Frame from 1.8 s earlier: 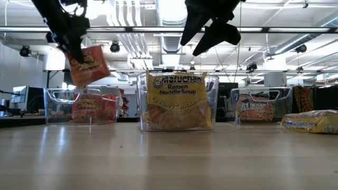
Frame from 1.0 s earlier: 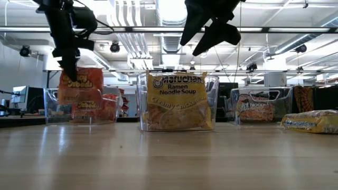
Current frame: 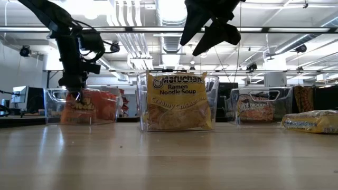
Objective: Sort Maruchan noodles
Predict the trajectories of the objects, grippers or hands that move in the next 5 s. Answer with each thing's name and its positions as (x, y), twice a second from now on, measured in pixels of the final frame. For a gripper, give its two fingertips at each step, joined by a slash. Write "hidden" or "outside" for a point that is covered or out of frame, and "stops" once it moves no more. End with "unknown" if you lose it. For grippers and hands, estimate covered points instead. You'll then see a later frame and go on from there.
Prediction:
robot's left gripper: (82, 98)/(80, 101) (86, 86)/(86, 90) (88, 72)/(90, 74) (95, 56)/(99, 50) (45, 50)/(49, 42) outside outside outside outside (8, 112)/outside (46, 87)/(42, 85)

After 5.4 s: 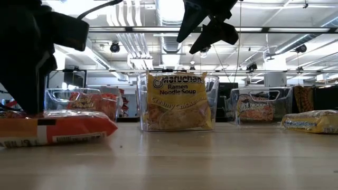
orange and red noodle packet: (53, 128) (53, 127) (31, 103) (50, 129) (63, 128) (71, 128) (69, 127) (63, 127) (54, 129) stops
robot's left gripper: (35, 112)/(30, 112) (25, 121)/(18, 123) outside (2, 134)/outside (15, 121)/(6, 121) (43, 103)/(38, 101) (40, 120)/(39, 118) (11, 124)/(5, 122) outside (5, 136)/outside (8, 128)/(1, 127)
robot's right gripper: (179, 49)/(189, 58) (178, 48)/(189, 57) (177, 47)/(188, 57) (170, 41)/(181, 52) (153, 21)/(168, 44) (139, 44)/(158, 69) (122, 39)/(140, 66) (122, 46)/(140, 69) (123, 48)/(140, 71) (123, 47)/(140, 70) (120, 69)/(140, 91)

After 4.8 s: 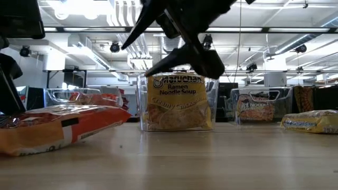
orange and red noodle packet: (57, 129) (53, 131) (61, 132) (58, 131) (4, 90) (66, 141) (82, 147) (82, 147) (88, 141) (94, 136) (94, 134)
robot's left gripper: (9, 135)/(2, 135) (6, 117)/outside (15, 96)/outside (3, 136)/outside outside outside (27, 113)/(13, 113) (39, 90)/(25, 87) (58, 75)/(46, 68) (59, 107)/(48, 104) (46, 128)/(34, 128)
robot's right gripper: (123, 55)/(142, 78) (118, 66)/(138, 88) (119, 66)/(138, 88) (118, 65)/(138, 88) (118, 69)/(138, 92) (81, 75)/(103, 104) (74, 64)/(96, 97) (61, 34)/(94, 89) (92, 96)/(118, 126) (93, 92)/(117, 120) (104, 37)/(125, 71)

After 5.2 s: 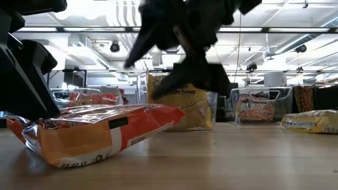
orange and red noodle packet: (94, 134) (92, 132) (92, 120) (98, 124) (82, 120) (99, 107) (161, 58) (166, 37) (151, 48) (138, 26) (135, 20)
robot's left gripper: (46, 130)/(34, 131) (44, 136)/(33, 138) (27, 152)/(13, 156) (32, 157)/(20, 161) (39, 155)/(30, 158) (44, 135)/(35, 135) (60, 86)/(53, 81) outside (96, 18)/(92, 8) (94, 21)/(90, 9) (99, 23)/(90, 4)
robot's right gripper: (127, 77)/(148, 101) (124, 98)/(146, 121) (124, 97)/(144, 118) (105, 99)/(126, 121) (68, 106)/(92, 135) (88, 105)/(101, 122) (147, 58)/(156, 75) (158, 38)/(163, 54) (145, 53)/(150, 65) (132, 28)/(136, 40) (135, 30)/(138, 42)

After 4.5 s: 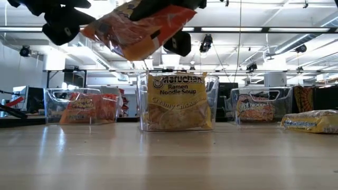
orange and red noodle packet: (138, 26) (135, 20) (131, 13) (126, 10) (121, 10) (119, 10) (114, 8) (107, 6) (105, 20) (111, 28) (121, 28)
robot's left gripper: (94, 21)/(90, 9) (99, 23)/(90, 4) (111, 8)/outside (114, 7)/outside (113, 5)/outside (111, 11)/outside (100, 13)/(96, 3) (99, 7)/outside (96, 18)/(96, 12) (106, 30)/(108, 25) (116, 31)/(117, 27)
robot's right gripper: (132, 28)/(136, 40) (135, 30)/(138, 42) (129, 19)/(130, 27) (119, 13)/(120, 19) (117, 4)/(118, 13) outside/(154, 5) outside/(182, 6) (151, 43)/(158, 50) (143, 61)/(149, 67) (128, 51)/(132, 59) (136, 60)/(139, 66)

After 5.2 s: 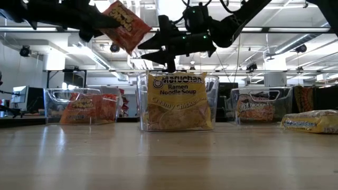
orange and red noodle packet: (124, 27) (123, 28) (114, 17) (103, 3) (109, 6) (118, 7) (126, 7) (130, 7) (131, 5) (139, 9) (159, 23)
robot's left gripper: (119, 30)/(120, 26) (119, 20)/(121, 18) (119, 13)/(120, 8) (98, 5)/outside (109, 10)/(108, 2) (118, 13)/(117, 4) (126, 13)/(126, 4) (131, 10)/(130, 1) (131, 8)/outside (132, 11)/outside (129, 27)/(128, 14)
robot's right gripper: (138, 52)/(141, 59) (136, 32)/(138, 41) (134, 21)/(135, 32) (132, 14)/(133, 26) (134, 8)/(134, 20) (135, 8)/(136, 24) (135, 9)/(137, 24) (135, 10)/(137, 24) (135, 9)/(136, 16) (140, 12)/(140, 18) (165, 31)/(166, 37)

